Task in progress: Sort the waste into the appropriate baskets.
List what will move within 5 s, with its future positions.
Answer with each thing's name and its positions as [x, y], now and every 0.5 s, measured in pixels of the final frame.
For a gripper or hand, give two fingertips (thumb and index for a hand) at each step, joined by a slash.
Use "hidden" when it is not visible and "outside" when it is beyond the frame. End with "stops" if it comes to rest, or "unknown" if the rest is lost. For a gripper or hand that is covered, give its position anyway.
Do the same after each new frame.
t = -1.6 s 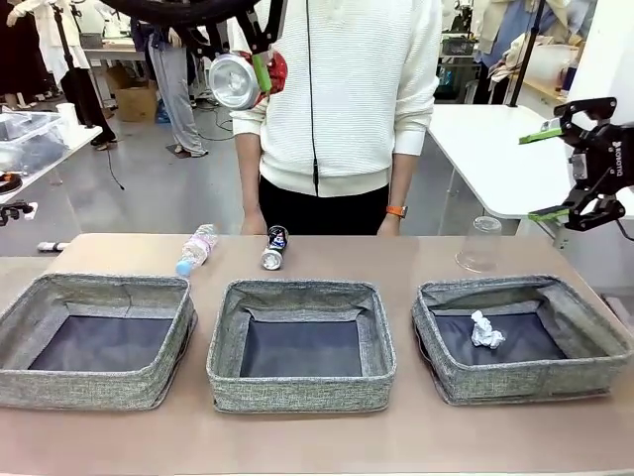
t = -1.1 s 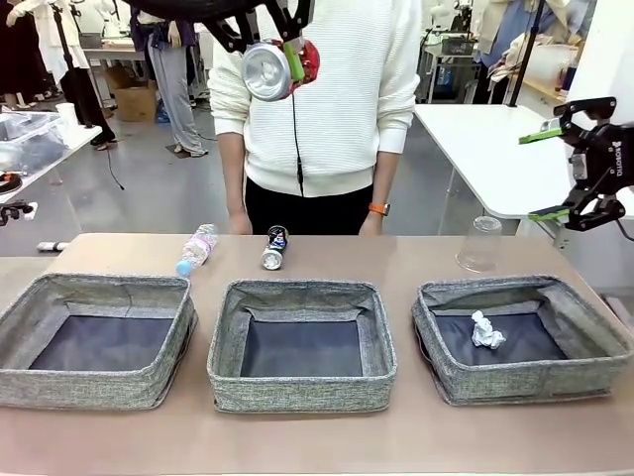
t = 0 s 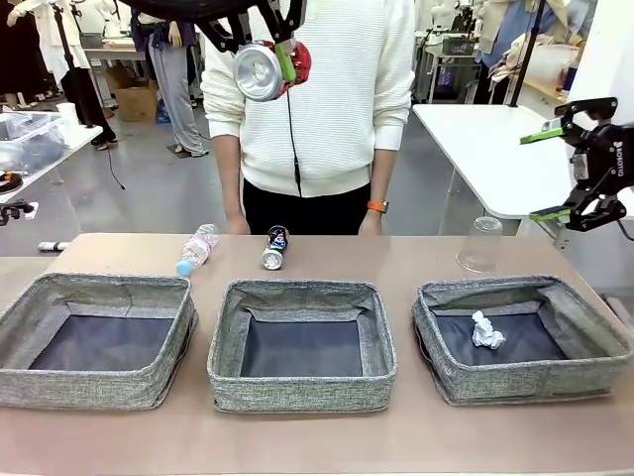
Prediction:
crushed red soda can: [271, 69] [271, 69] [271, 69] [271, 69] [276, 84] [277, 209] [294, 263] [313, 337] [314, 342] stops
hand on the left: [249, 245]/[242, 258] [266, 230]/[259, 248] [283, 216]/[276, 239] [287, 212]/[276, 239] [286, 213]/[273, 240] [285, 213]/[273, 240] [285, 213]/[273, 240] [285, 213]/[273, 240] [282, 211]/[274, 236] [258, 193]/[267, 200] [227, 224]/[224, 235]
hand on the right: [359, 240]/[363, 255] [359, 240]/[363, 255] [360, 240]/[364, 255] [361, 240]/[365, 255] [361, 240]/[365, 255] [361, 240]/[365, 255] [361, 241]/[365, 255] [360, 241]/[364, 255] [359, 241]/[363, 255] [351, 241]/[355, 255] [334, 239]/[339, 253]
robot's left gripper: [290, 80]/[267, 86] [290, 80]/[267, 86] [290, 80]/[267, 86] [290, 80]/[267, 86] [292, 86]/[269, 92] [290, 222]/[272, 225] [315, 296]/[294, 297] [328, 281]/[293, 284] [335, 270]/[282, 277] [237, 156]/[202, 191] [48, 154]/[51, 212]

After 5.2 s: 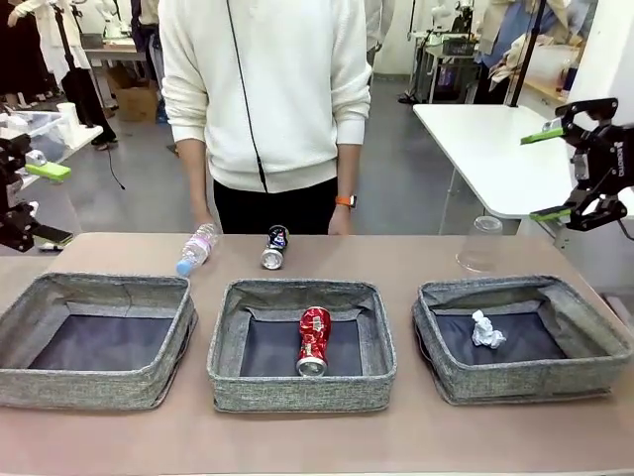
hand on the left: [215, 236]/[207, 249] [214, 237]/[206, 250] [223, 238]/[215, 251] [231, 239]/[223, 253] [236, 240]/[228, 254] stops
hand on the right: [328, 238]/[333, 252] [327, 239]/[332, 253] [333, 240]/[338, 254] [365, 216]/[372, 227] [406, 193]/[426, 204] [422, 194]/[459, 210] stops
robot's left gripper: [62, 178]/[65, 236] [58, 164]/[61, 221] stops
robot's right gripper: [537, 211]/[529, 140] [537, 211]/[529, 140] [537, 211]/[529, 140] [537, 211]/[529, 140] [537, 211]/[529, 140] [537, 211]/[529, 140] [527, 191]/[534, 131] [533, 177]/[537, 147] [545, 155]/[538, 141] [543, 149]/[525, 150] [516, 184]/[525, 194]

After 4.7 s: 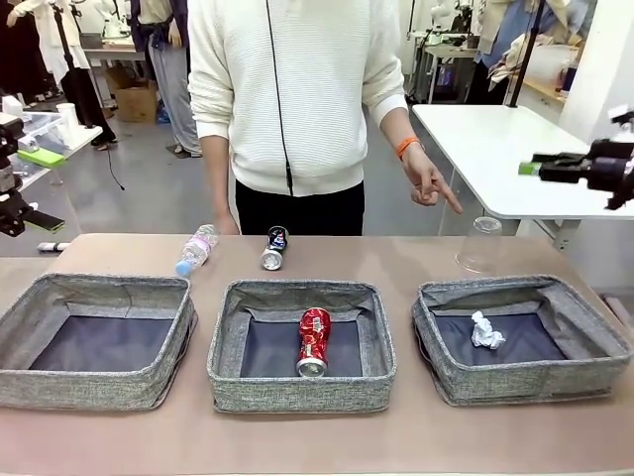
clear plastic cup: [480, 245] [480, 245] [480, 245] [479, 245] [478, 245] [475, 246] [475, 245] [474, 244] [477, 236] [514, 187] [569, 157]
hand on the left: [239, 241]/[232, 254] [238, 241]/[231, 254] [238, 241]/[231, 254] [238, 241]/[231, 254] [238, 241]/[231, 254] [238, 241]/[231, 254] [239, 241]/[232, 254] [241, 241]/[234, 254] [244, 241]/[237, 254] [255, 241]/[247, 254] [251, 240]/[244, 252]
hand on the right: [426, 195]/[462, 212] [426, 195]/[461, 212] [425, 195]/[461, 212] [425, 195]/[461, 212] [425, 195]/[461, 211] [425, 194]/[460, 211] [424, 196]/[458, 212] [423, 196]/[458, 214] [425, 196]/[460, 214] [407, 196]/[420, 207] [368, 224]/[368, 234]
robot's right gripper: [531, 156]/[519, 160] [524, 182]/[544, 196] [496, 185]/[503, 203] [492, 206]/[494, 225] [480, 227]/[485, 246] [460, 236]/[467, 255] [459, 239]/[465, 255] [459, 242]/[461, 246] [463, 238]/[464, 241] [493, 193]/[493, 194] [570, 155]/[569, 155]

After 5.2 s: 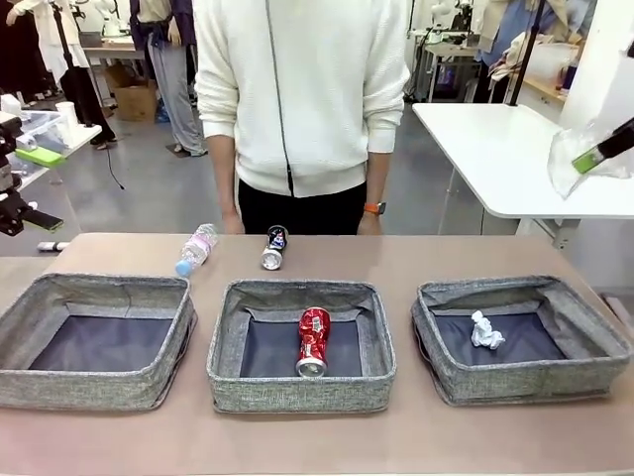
clear plastic cup: [586, 160] [587, 160] [579, 151] [529, 161] [439, 170] [352, 152] [325, 98] [307, 88] [286, 95] stops
hand on the left: [244, 240]/[237, 253] [232, 239]/[225, 252] [228, 239]/[220, 252] [237, 241]/[230, 254] [250, 243]/[243, 256] [261, 243]/[253, 256] stops
hand on the right: [357, 242]/[362, 256] [345, 241]/[350, 254] [343, 239]/[348, 253] [351, 240]/[355, 253] [361, 242]/[365, 256] [370, 244]/[374, 258] [373, 245]/[377, 259] [372, 245]/[376, 259] [371, 244]/[374, 258] [363, 227]/[367, 236] [374, 230]/[379, 238]
robot's right gripper: [571, 171]/[571, 171] [573, 170]/[573, 170] [570, 163]/[570, 163] [538, 163]/[537, 163] [422, 187]/[420, 188] [365, 146]/[362, 147] [333, 78]/[330, 79] [325, 75]/[322, 75] [307, 87]/[303, 86] stops

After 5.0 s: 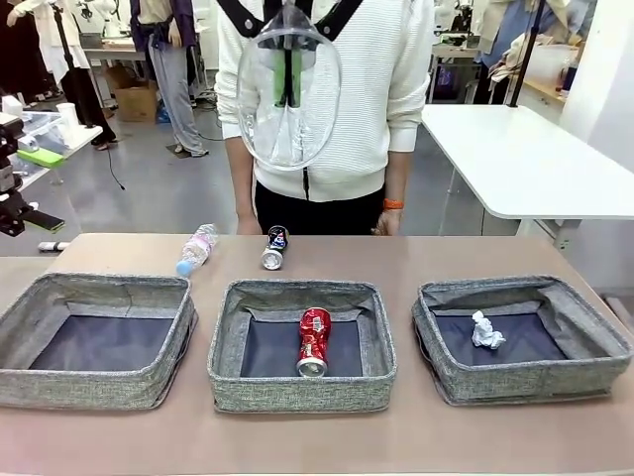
clear plastic cup: [288, 94] [289, 94] [289, 94] [288, 94] [211, 144] [82, 226] [42, 236] [38, 217] [76, 262] [87, 276] [98, 333]
hand on the left: [261, 242]/[253, 255] [213, 217]/[196, 241] [182, 221]/[155, 249] [180, 226]/[151, 253] stops
hand on the right: [374, 230]/[379, 238] outside outside outside outside [379, 207]/[381, 218] [375, 236]/[379, 248] [374, 244]/[378, 257] [373, 244]/[377, 258] stops
robot's left gripper: [56, 167]/[58, 224] [56, 167]/[58, 224] [56, 167]/[58, 224] [56, 167]/[58, 224] [55, 168]/[56, 224] outside outside outside stops
robot's right gripper: [306, 85]/[302, 85] [306, 85]/[302, 85] [306, 85]/[302, 85] [306, 85]/[302, 85] [295, 93]/[291, 92] [80, 191]/[77, 191] [68, 236]/[65, 236] [14, 170]/[12, 171] [67, 261]/[66, 262] [88, 247]/[58, 266] [98, 224]/[55, 247]

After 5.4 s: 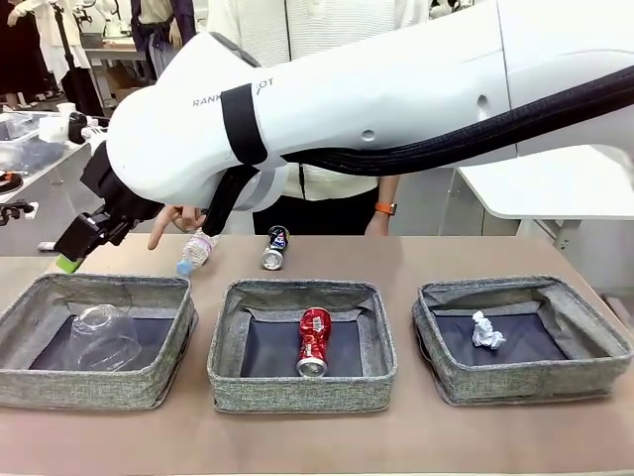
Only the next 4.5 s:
hand on the left: [178, 222]/[151, 249] [247, 206]/[255, 213] [234, 240]/[226, 253] [228, 239]/[220, 252] [233, 240]/[225, 253] [243, 241]/[235, 254] [250, 242]/[242, 255] [255, 243]/[247, 256] [258, 243]/[250, 256] [267, 220]/[268, 230]
hand on the right: [365, 243]/[369, 257] [350, 241]/[354, 255] [343, 237]/[347, 252] [343, 236]/[348, 251] [345, 234]/[350, 248] [351, 238]/[355, 251] [356, 240]/[360, 253] [361, 241]/[365, 254] stops
robot's left gripper: outside outside outside outside outside/[13, 292] [65, 196]/[82, 246] [59, 187]/[70, 236] stops
robot's right gripper: [101, 225]/[56, 245] [119, 207]/[64, 214] [252, 175]/[225, 136] [290, 193]/[269, 155] [391, 174]/[379, 124] [553, 203]/[552, 145] [570, 254]/[578, 194] [582, 285]/[584, 227] stops

